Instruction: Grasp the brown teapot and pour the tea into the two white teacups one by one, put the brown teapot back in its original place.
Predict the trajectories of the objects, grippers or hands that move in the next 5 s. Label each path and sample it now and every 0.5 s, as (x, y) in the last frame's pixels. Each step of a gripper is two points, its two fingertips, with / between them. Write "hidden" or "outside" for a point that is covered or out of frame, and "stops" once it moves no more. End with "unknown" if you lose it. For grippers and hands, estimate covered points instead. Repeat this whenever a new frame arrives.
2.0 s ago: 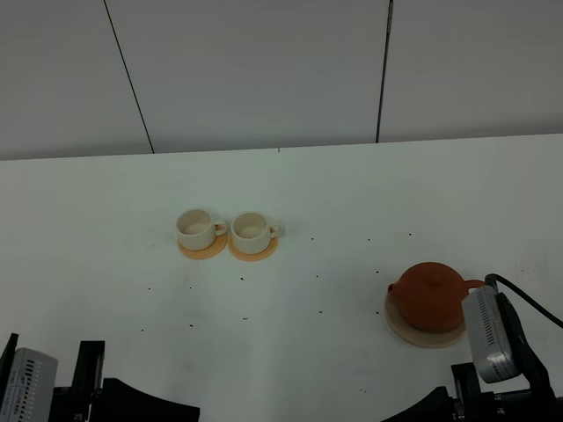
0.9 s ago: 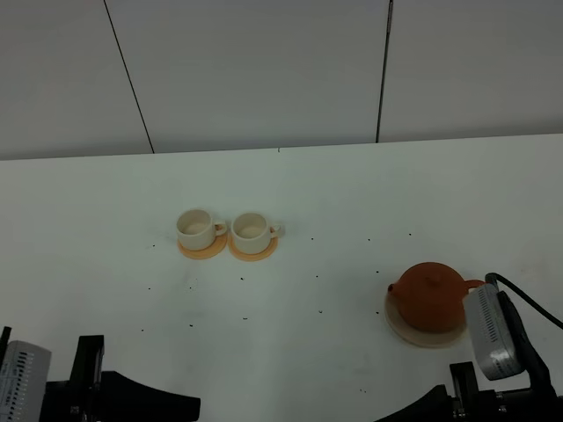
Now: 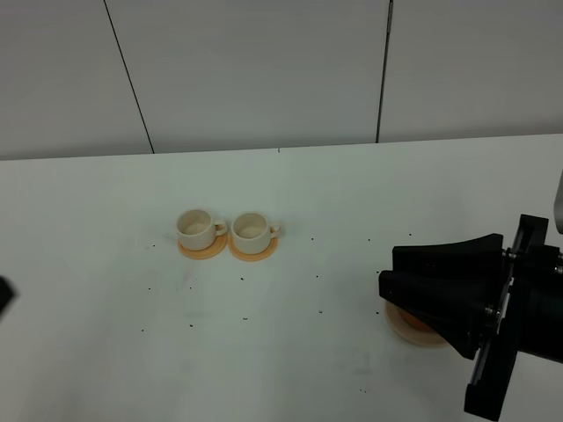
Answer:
right gripper: (394, 258)/(380, 284) (394, 258)/(380, 283) (398, 255)/(383, 279) (406, 248)/(391, 270) (424, 234)/(407, 252) (437, 219)/(430, 249) (503, 199)/(508, 248) (511, 205)/(518, 253) (501, 229)/(512, 266) (489, 245)/(495, 270) (473, 260)/(481, 287)

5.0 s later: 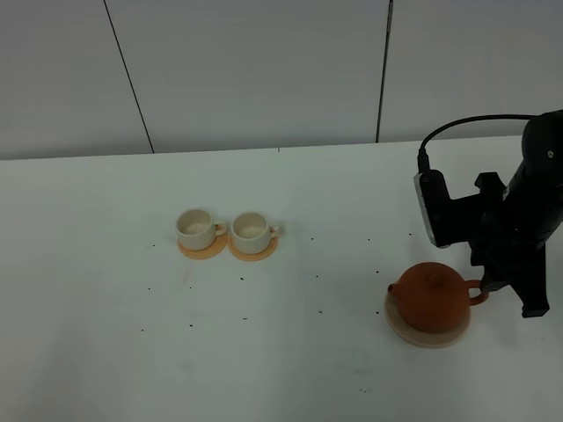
right gripper: (473, 260)/(482, 288) (465, 260)/(474, 286) (465, 264)/(473, 290) (464, 268)/(472, 293) (464, 273)/(472, 299) (464, 273)/(471, 298) (464, 274)/(471, 298) (464, 276)/(470, 297) (463, 280)/(468, 297) (463, 284)/(466, 297) (463, 286)/(465, 296)

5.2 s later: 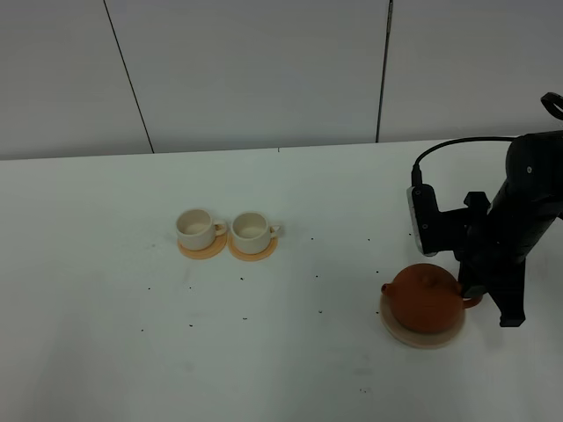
brown teapot: (427, 298) (420, 299) (420, 293) (414, 277) (389, 265) (364, 252) (334, 239) (295, 224) (266, 205) (242, 210) (229, 215)
right gripper: (463, 288)/(464, 295) (455, 289)/(456, 297) (456, 286)/(457, 293) (451, 273)/(452, 281) (426, 262)/(426, 269) (401, 250)/(401, 257) (370, 237)/(370, 244) (331, 223)/(330, 230) (301, 207)/(300, 213) (276, 211)/(274, 217) (263, 216)/(261, 222)

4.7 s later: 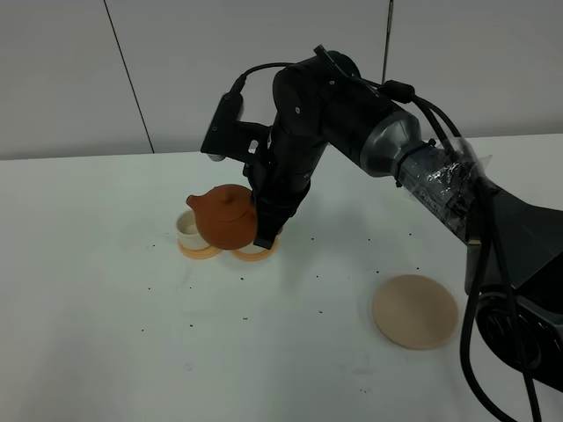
brown teapot: (229, 216) (230, 214) (237, 213) (234, 210) (236, 188) (235, 179) (243, 186) (253, 183) (246, 178) (236, 173) (234, 171)
right gripper: (263, 217)/(261, 223) (263, 215)/(262, 222) (270, 216)/(267, 222) (267, 213)/(265, 220) (268, 190)/(266, 196) (267, 178)/(265, 184) (273, 183)/(272, 189) (282, 178)/(281, 185) (275, 173)/(274, 179) (266, 167)/(265, 173) (263, 163)/(261, 169)

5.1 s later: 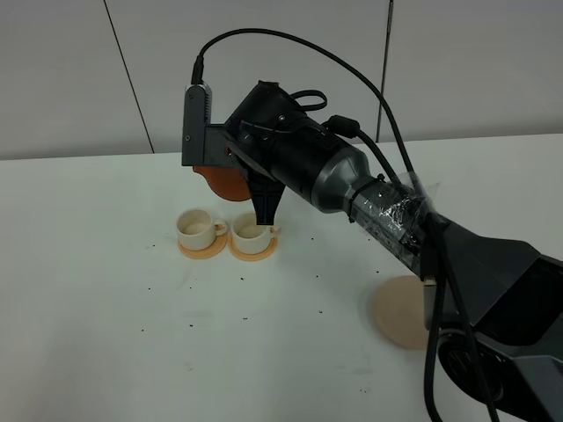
brown teapot: (234, 171) (226, 186) (224, 186) (227, 187) (229, 187) (230, 187) (230, 185) (232, 190) (234, 192) (235, 191) (236, 188)
right gripper: (263, 163)/(261, 169) (255, 176)/(254, 182) (253, 176)/(252, 182) (255, 175)/(254, 181) (256, 175)/(256, 181) (258, 174)/(257, 180) (257, 171)/(256, 177) (258, 175)/(258, 181) (260, 176)/(259, 182) (260, 174)/(260, 180) (260, 170)/(259, 176)

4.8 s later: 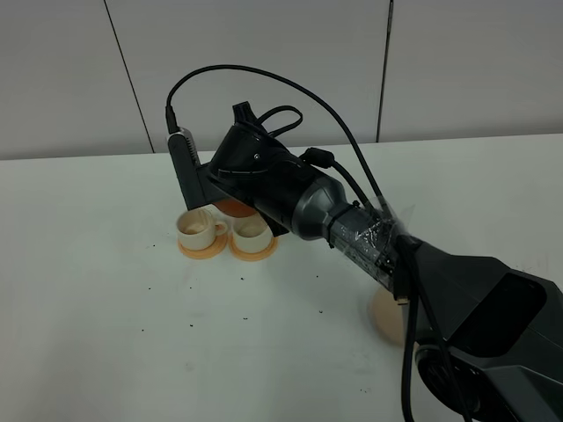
right gripper: (261, 171)/(260, 177) (258, 168)/(257, 174) (255, 165)/(254, 171) (254, 162)/(253, 168) stops

